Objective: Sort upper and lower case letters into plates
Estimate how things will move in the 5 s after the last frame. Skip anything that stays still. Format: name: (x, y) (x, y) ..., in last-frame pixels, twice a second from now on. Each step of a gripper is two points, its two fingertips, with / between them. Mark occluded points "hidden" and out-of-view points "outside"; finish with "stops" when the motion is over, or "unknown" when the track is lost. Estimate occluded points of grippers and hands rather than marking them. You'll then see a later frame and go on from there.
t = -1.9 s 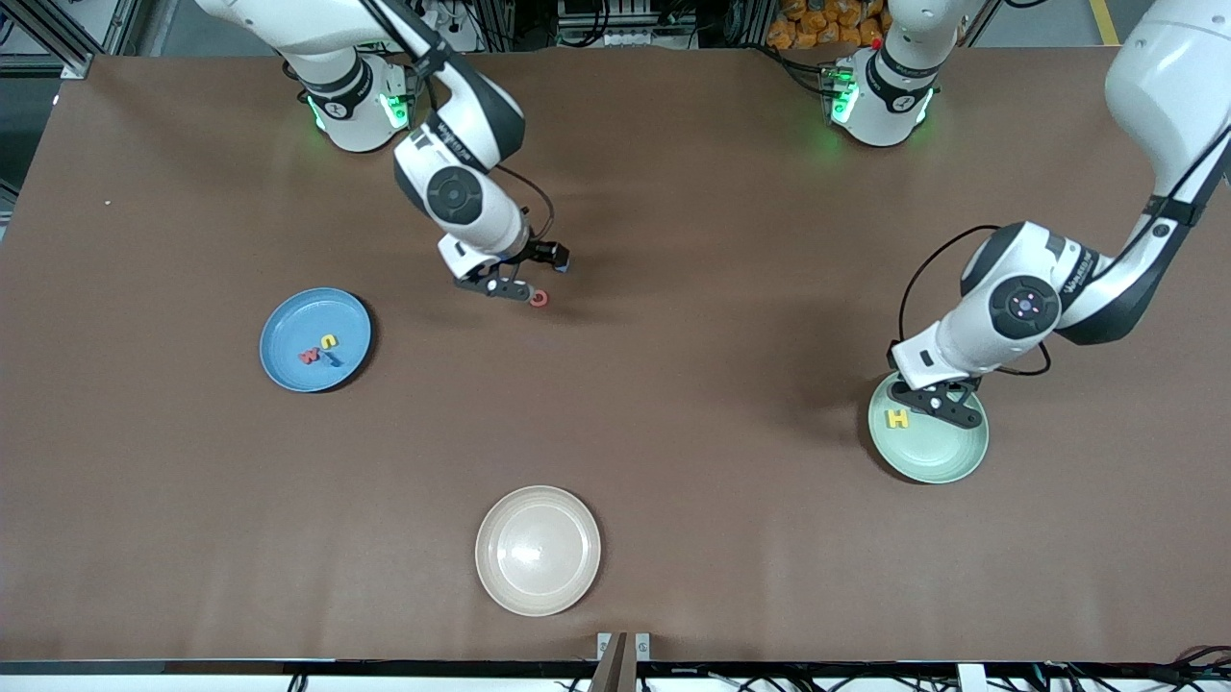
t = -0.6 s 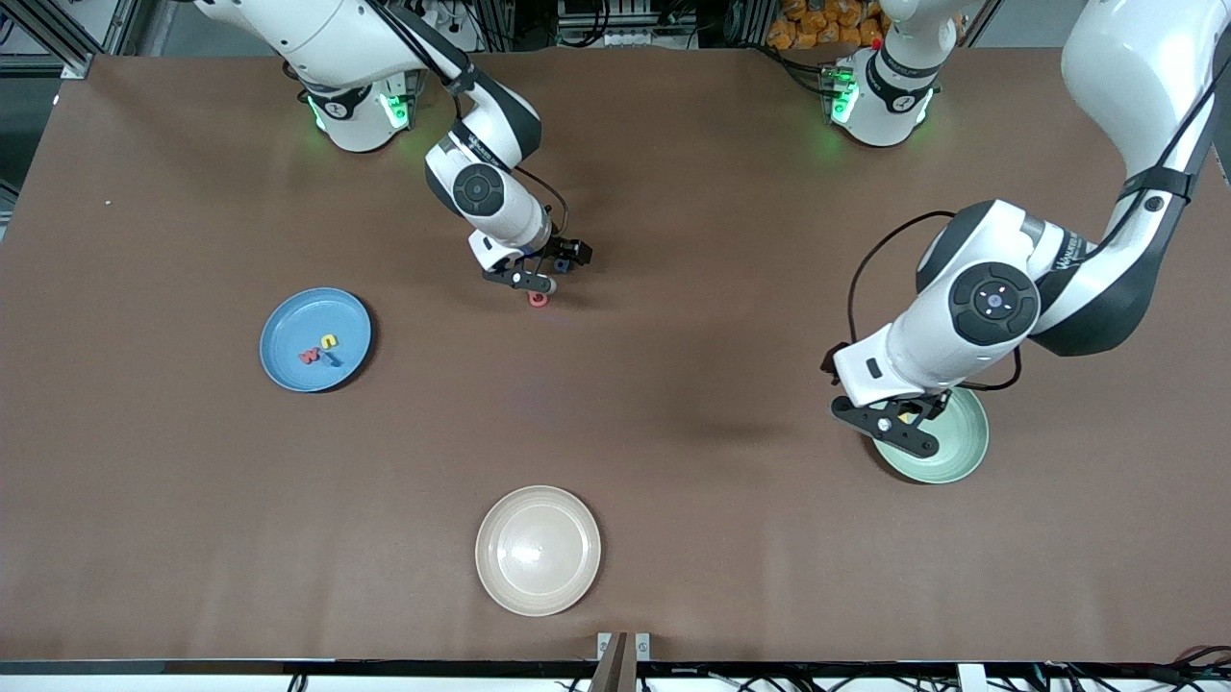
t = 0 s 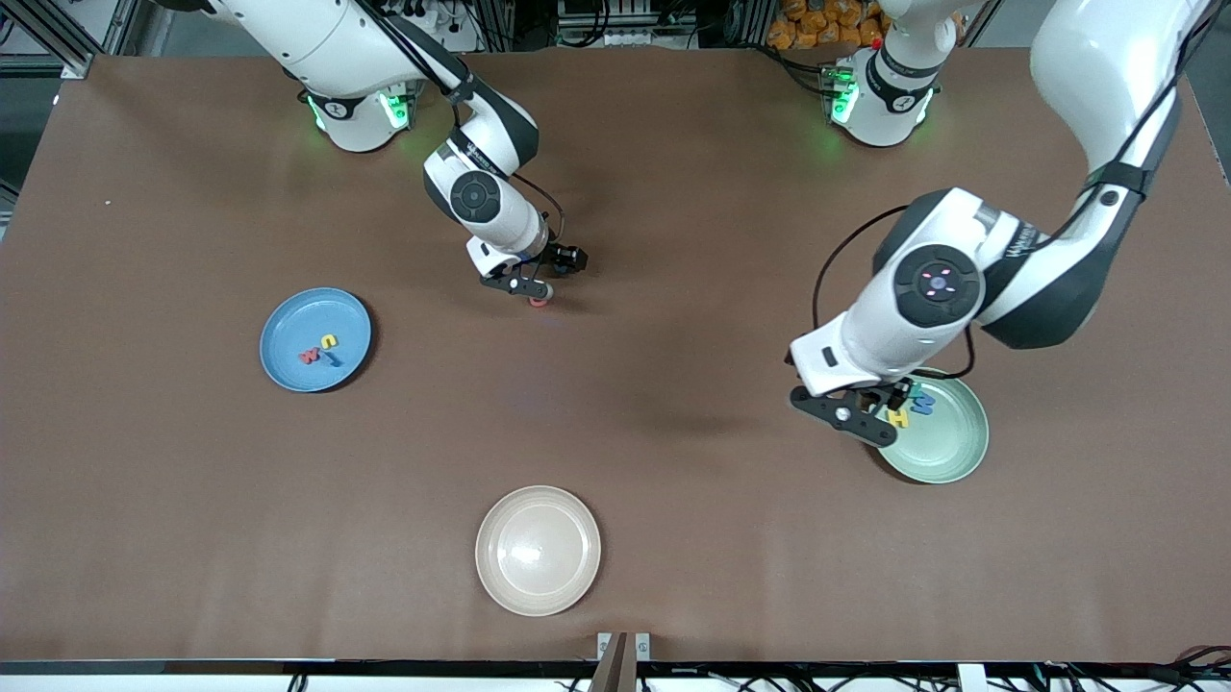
robot's left gripper: (804, 375)/(864, 401) (756, 366)/(816, 388) (726, 357)/(787, 372) (728, 359)/(790, 374) (730, 360)/(791, 374) (730, 360)/(792, 375) (728, 360)/(789, 373) (678, 339)/(739, 347) (578, 317)/(634, 327) (520, 289)/(571, 301) (511, 283)/(558, 296)
robot's right gripper: (537, 258)/(576, 266) (540, 258)/(578, 265) (548, 256)/(577, 262) (550, 258)/(575, 263) (558, 263)/(572, 265) (557, 269)/(571, 272) (536, 287)/(550, 292) (423, 323)/(437, 329) (310, 332)/(325, 336) (281, 331)/(315, 341) (262, 340)/(317, 350)

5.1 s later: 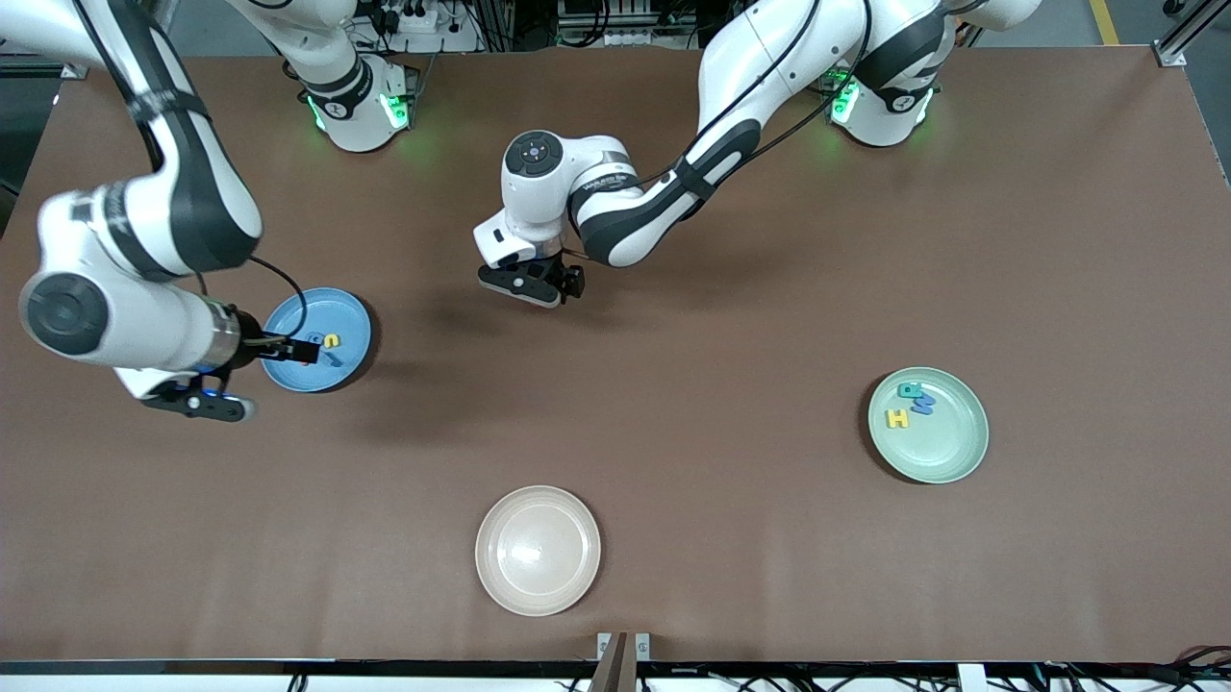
red round letter: hidden (539, 298) (539, 298) (539, 298) (539, 298) hidden hidden hidden hidden (875, 417) (893, 419)
robot's left gripper: (512, 283)/(559, 298) (526, 285)/(559, 316) (533, 280)/(552, 318) (530, 265)/(540, 302) (532, 270)/(538, 306) (533, 276)/(539, 310) (533, 292)/(535, 308) (602, 323)/(611, 341) (771, 377)/(787, 393) (873, 409)/(891, 421) (908, 408)/(926, 417)
robot's right gripper: (253, 342)/(312, 353) (213, 342)/(275, 357) (185, 328)/(251, 343) (142, 308)/(215, 326) (136, 298)/(209, 316) (141, 293)/(212, 310) (128, 288)/(197, 305) (118, 286)/(186, 304) (139, 276)/(210, 286) stops

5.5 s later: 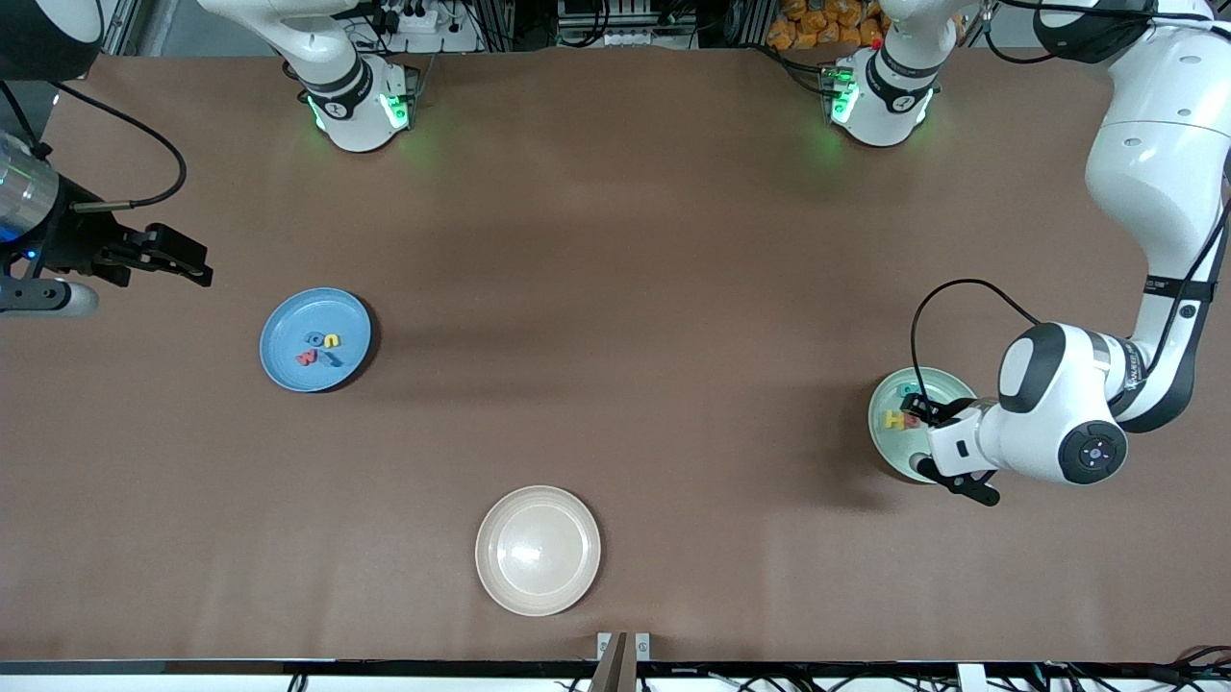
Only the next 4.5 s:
robot's left gripper: (907, 409)/(935, 422) (888, 413)/(943, 437) (922, 382)/(995, 411) (959, 358)/(1045, 384) (995, 342)/(1084, 359) (1017, 309)/(1106, 317) (1026, 279)/(1116, 282) (1017, 271)/(1103, 279) stops

